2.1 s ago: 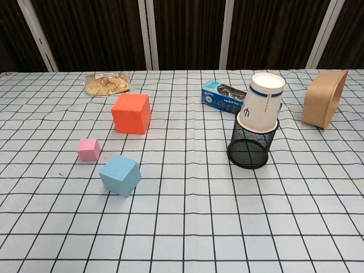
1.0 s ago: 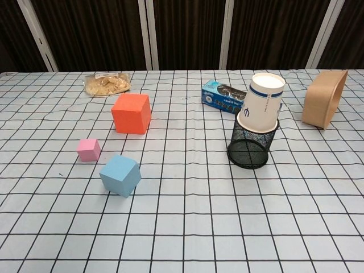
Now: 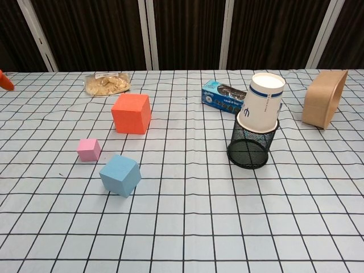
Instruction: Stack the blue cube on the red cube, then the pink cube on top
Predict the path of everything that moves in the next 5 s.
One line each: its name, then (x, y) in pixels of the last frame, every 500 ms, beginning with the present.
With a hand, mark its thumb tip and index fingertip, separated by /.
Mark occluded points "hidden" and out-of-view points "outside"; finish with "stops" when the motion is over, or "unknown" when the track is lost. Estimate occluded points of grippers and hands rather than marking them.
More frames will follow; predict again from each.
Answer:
blue cube: (121, 176) (121, 176) (121, 176) (121, 176) (121, 176) (121, 176) (121, 176) (121, 170) (113, 127) (107, 81) (116, 78)
robot hand with orange fingertips: (0, 131)/(13, 89) (46, 165)/(80, 125) (96, 181)/(125, 145) (107, 187)/(134, 153) (107, 187)/(131, 156) (111, 185)/(131, 160) (113, 183)/(131, 161) (113, 178)/(131, 155) (106, 133)/(121, 111) (103, 86)/(113, 65) (113, 82)/(121, 63)

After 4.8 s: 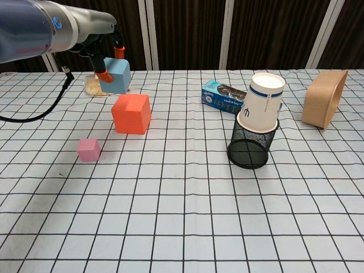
blue cube: (114, 76) (119, 81) (121, 88) (126, 89) (126, 89) (127, 92) stops
robot hand with orange fingertips: (111, 81)/(119, 60) (116, 86)/(124, 67) (118, 92)/(125, 74) (125, 93)/(130, 75) (124, 93)/(130, 76) (126, 96)/(131, 79) (126, 97)/(131, 80) (125, 98)/(131, 80) (127, 97)/(135, 77) (124, 81)/(134, 59) (64, 79)/(87, 55)

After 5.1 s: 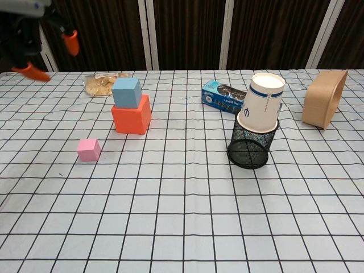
pink cube: (89, 150) (89, 150) (89, 150) (89, 150) (89, 150) (89, 150) (89, 150) (89, 150) (89, 145) (96, 119) (113, 75)
robot hand with orange fingertips: (49, 79)/(75, 55) (36, 127)/(57, 103) (51, 155)/(68, 134) (68, 154)/(81, 135) (75, 152)/(86, 136) (77, 153)/(89, 138) (79, 153)/(90, 139) (79, 153)/(89, 140) (80, 148)/(89, 135) (87, 121)/(95, 109) (103, 76)/(112, 62)

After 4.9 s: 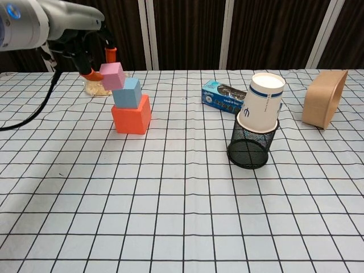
pink cube: (112, 76) (116, 68) (116, 64) (117, 66) (122, 71) (120, 75) (121, 75) stops
robot hand with orange fingertips: (102, 77)/(111, 64) (107, 69)/(114, 57) (109, 64)/(115, 53) (109, 65)/(116, 56) (113, 70)/(121, 61) (112, 74)/(119, 65) (113, 74)/(121, 65) (115, 73)/(126, 63) (113, 66)/(125, 56) (85, 45)/(103, 34) (14, 44)/(48, 20)

